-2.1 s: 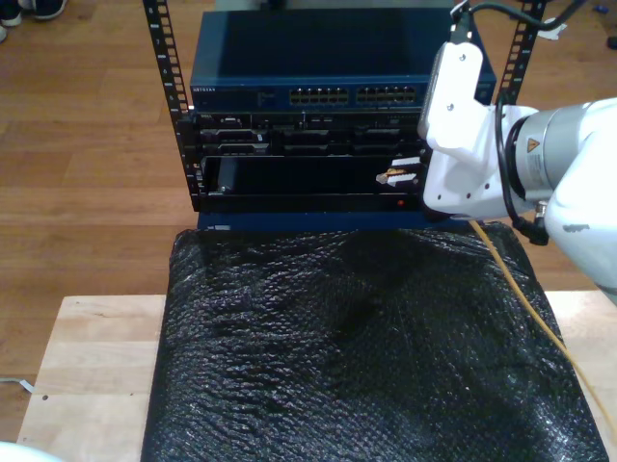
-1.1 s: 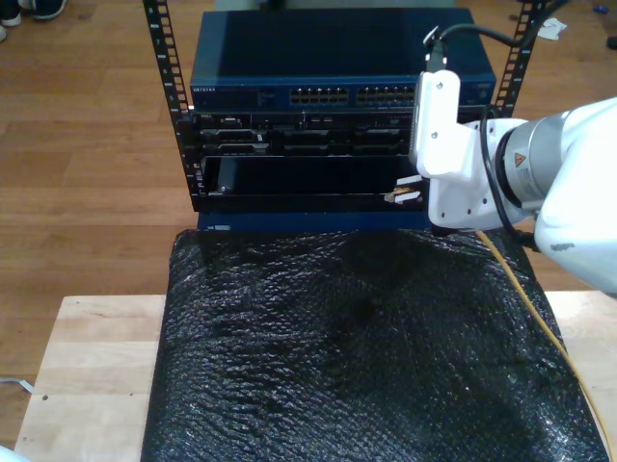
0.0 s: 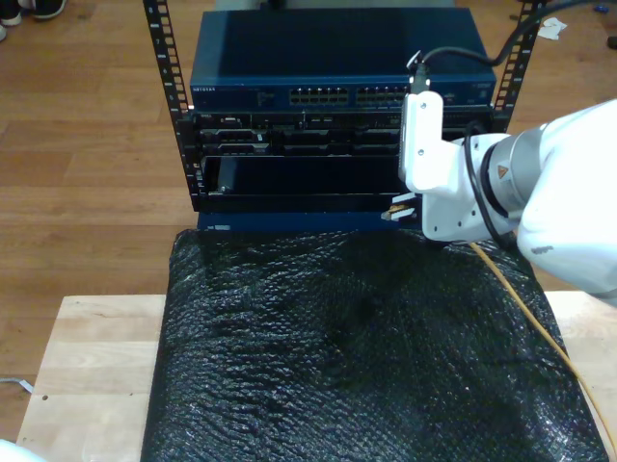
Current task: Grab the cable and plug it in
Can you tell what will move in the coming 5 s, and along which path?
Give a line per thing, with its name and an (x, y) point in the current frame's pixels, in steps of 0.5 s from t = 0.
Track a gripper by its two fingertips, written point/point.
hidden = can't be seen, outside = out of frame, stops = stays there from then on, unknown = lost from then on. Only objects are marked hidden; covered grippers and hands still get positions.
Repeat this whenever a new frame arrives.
yellow ethernet cable: (519, 301) (515, 296) (512, 281) (509, 271) (509, 269) (509, 265) (509, 260) (506, 268) (498, 273) (501, 265) (501, 260)
robot gripper: (392, 200)/(391, 217) (388, 194)/(387, 210) (388, 173)/(387, 189) (379, 157)/(379, 173) (380, 149)/(380, 164) (390, 136)/(390, 151) (395, 120)/(396, 135) (392, 118)/(392, 132) (381, 113)/(381, 125) (387, 103)/(387, 116) (391, 100)/(389, 112)

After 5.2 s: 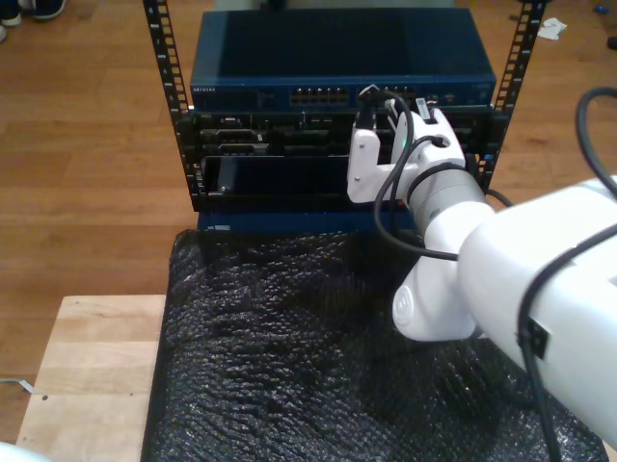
yellow ethernet cable: (500, 259) (503, 251) (508, 254) (507, 253) (505, 251) (504, 249) (503, 248) (503, 246) (502, 244) stops
robot gripper: (391, 100)/(389, 112) (401, 81)/(398, 94) (417, 82)/(415, 94) (417, 86)/(415, 98) (415, 90)/(413, 102) (413, 92)/(412, 103) (412, 90)/(411, 102) (410, 89)/(409, 101) (409, 85)/(408, 98) (413, 84)/(411, 101) (434, 86)/(432, 112)

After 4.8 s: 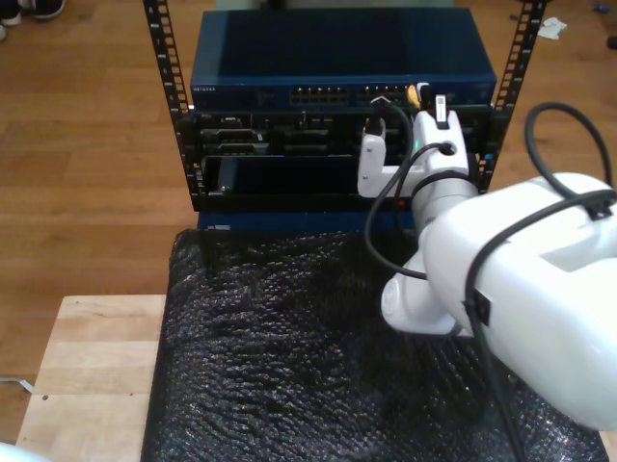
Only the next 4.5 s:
robot gripper: (421, 84)/(418, 110) (460, 89)/(458, 118) (499, 95)/(497, 125) outside outside outside outside outside outside outside

